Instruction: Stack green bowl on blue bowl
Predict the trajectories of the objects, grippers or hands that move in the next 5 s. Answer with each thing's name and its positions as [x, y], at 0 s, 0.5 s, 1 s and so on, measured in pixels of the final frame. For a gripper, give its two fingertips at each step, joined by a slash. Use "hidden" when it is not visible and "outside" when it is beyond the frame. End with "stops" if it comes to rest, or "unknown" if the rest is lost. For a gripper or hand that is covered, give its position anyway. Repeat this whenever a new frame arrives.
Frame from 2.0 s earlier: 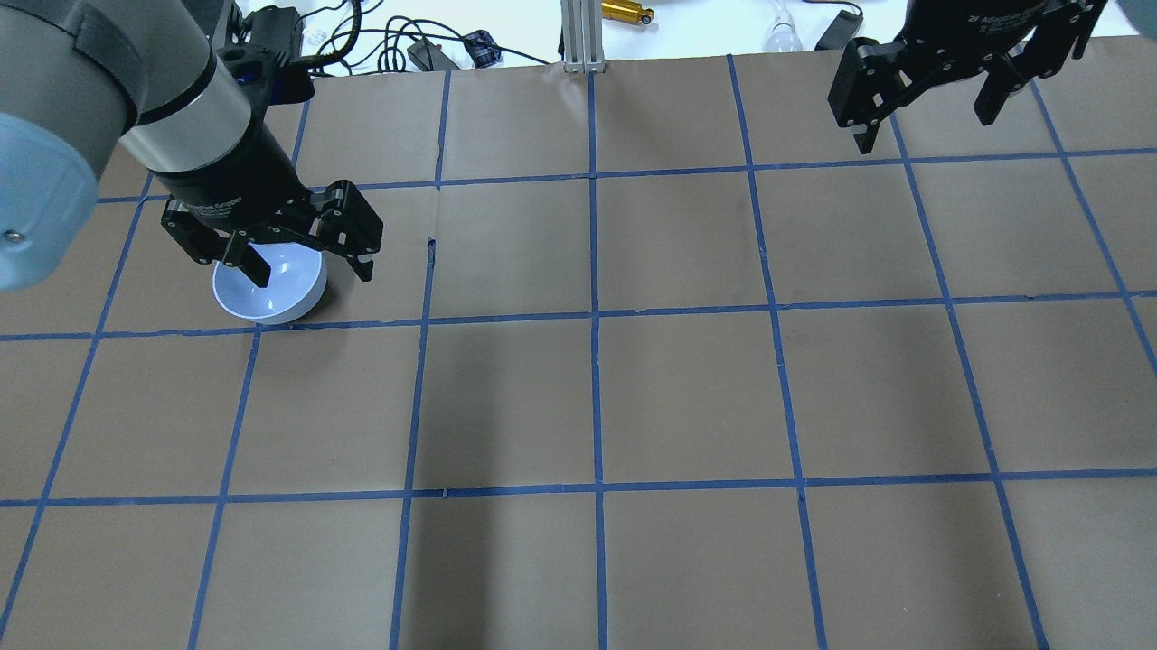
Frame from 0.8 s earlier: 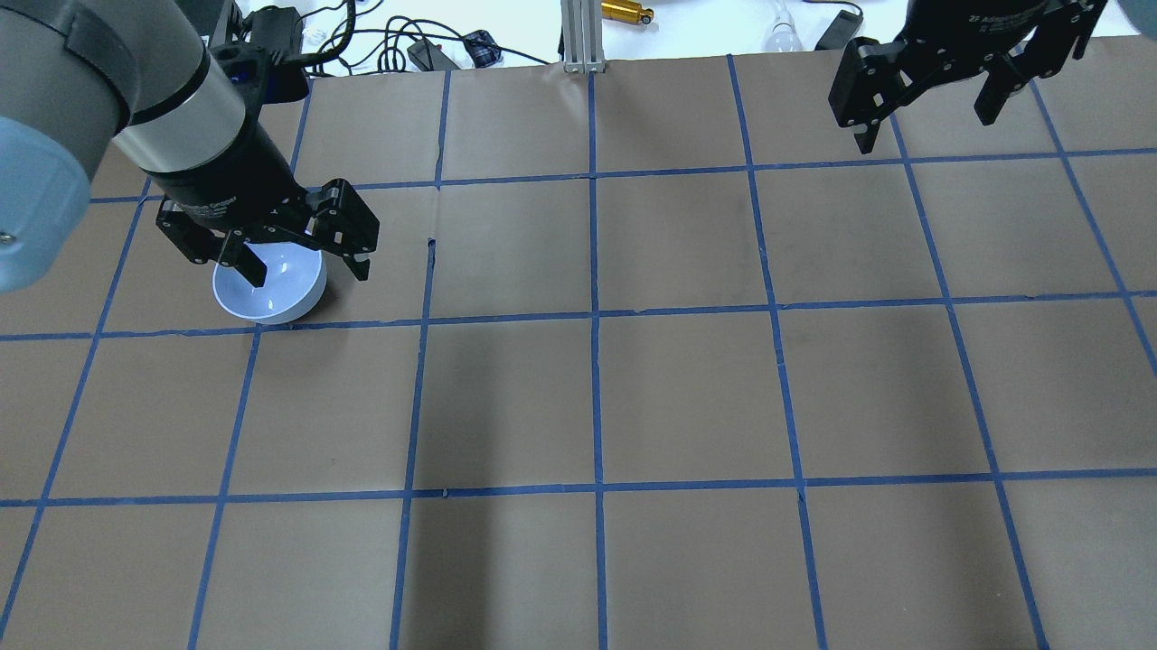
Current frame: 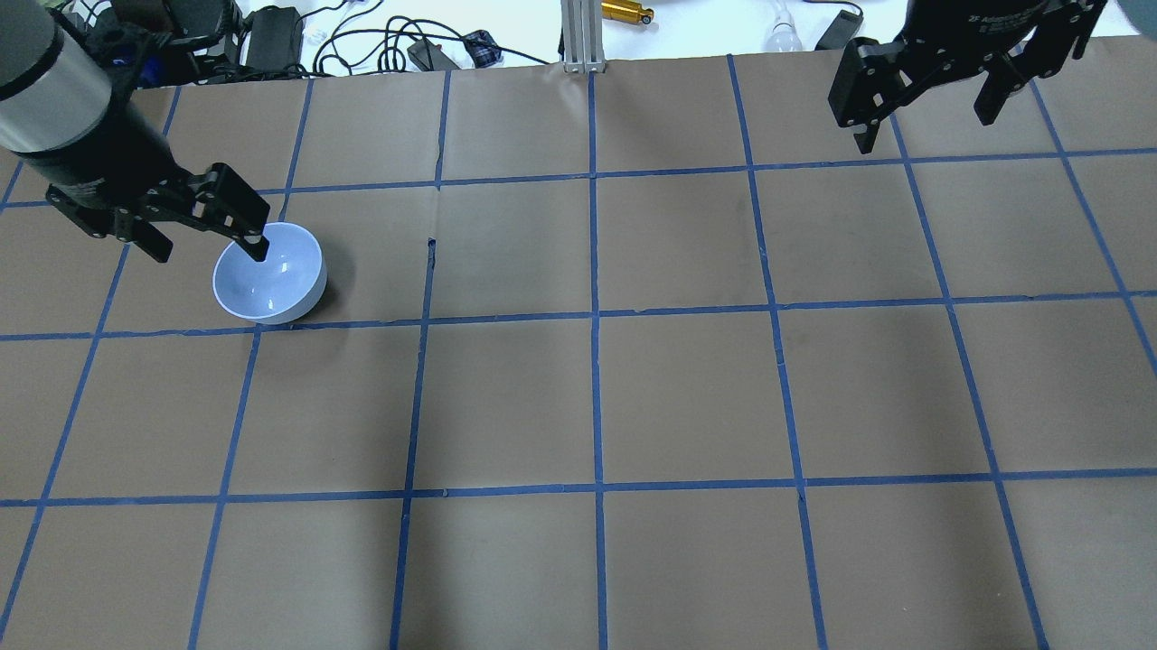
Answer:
left gripper: [163, 258]/[260, 256] [38, 268]/[124, 284] [0, 285]/[38, 316] outside outside outside outside outside outside outside outside

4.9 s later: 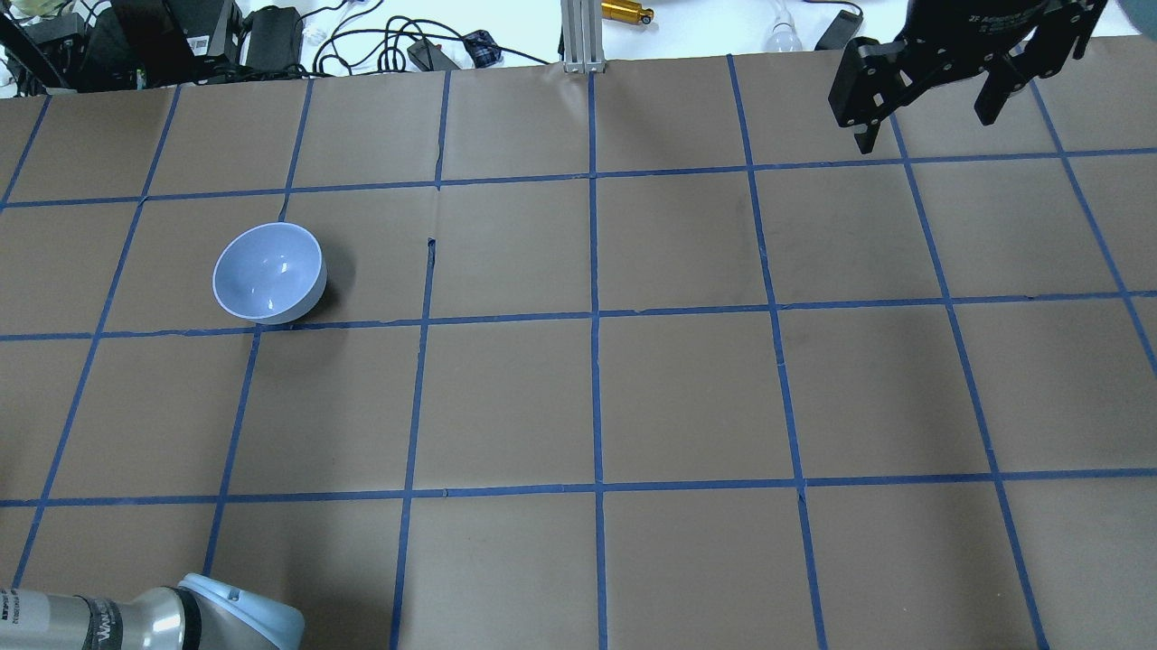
green bowl: hidden hidden hidden hidden hidden hidden hidden [43, 197] [140, 196] [211, 205] [240, 230]
left gripper: outside outside outside outside outside outside outside [25, 233]/[43, 256] [136, 228]/[151, 252] [215, 233]/[229, 257] [247, 255]/[258, 279]

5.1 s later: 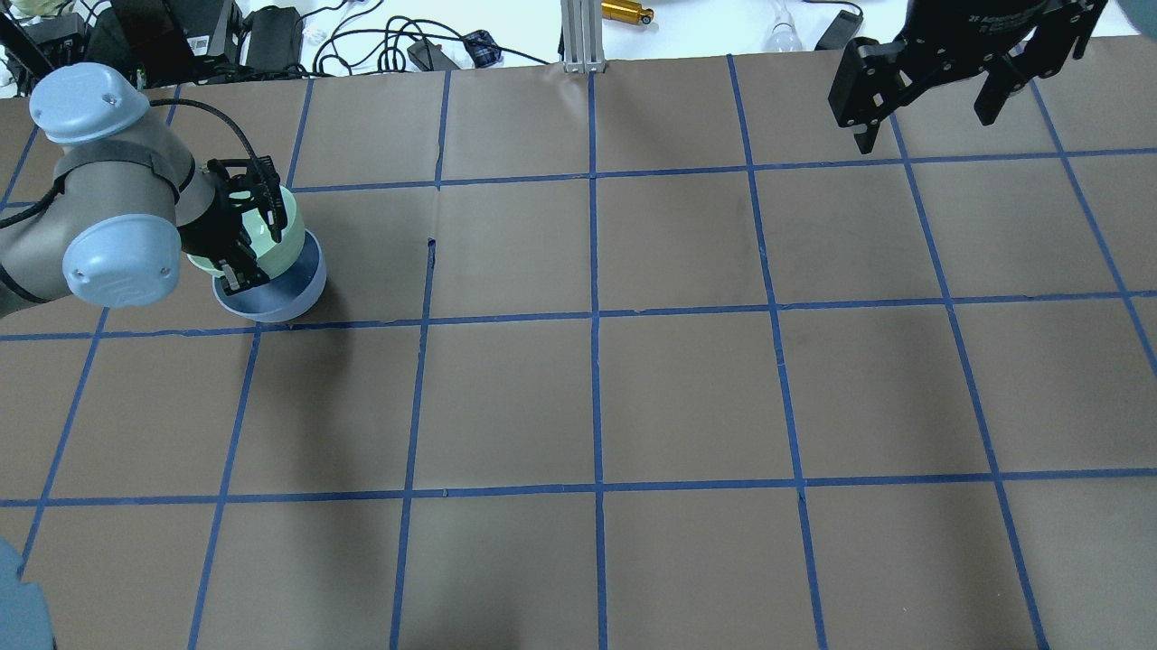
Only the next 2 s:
green bowl: [244, 235] [260, 263] stops
left gripper: [251, 260]/[262, 283] [264, 273]/[275, 298] [264, 248]/[298, 300] [244, 251]/[319, 277] [269, 267]/[363, 262]

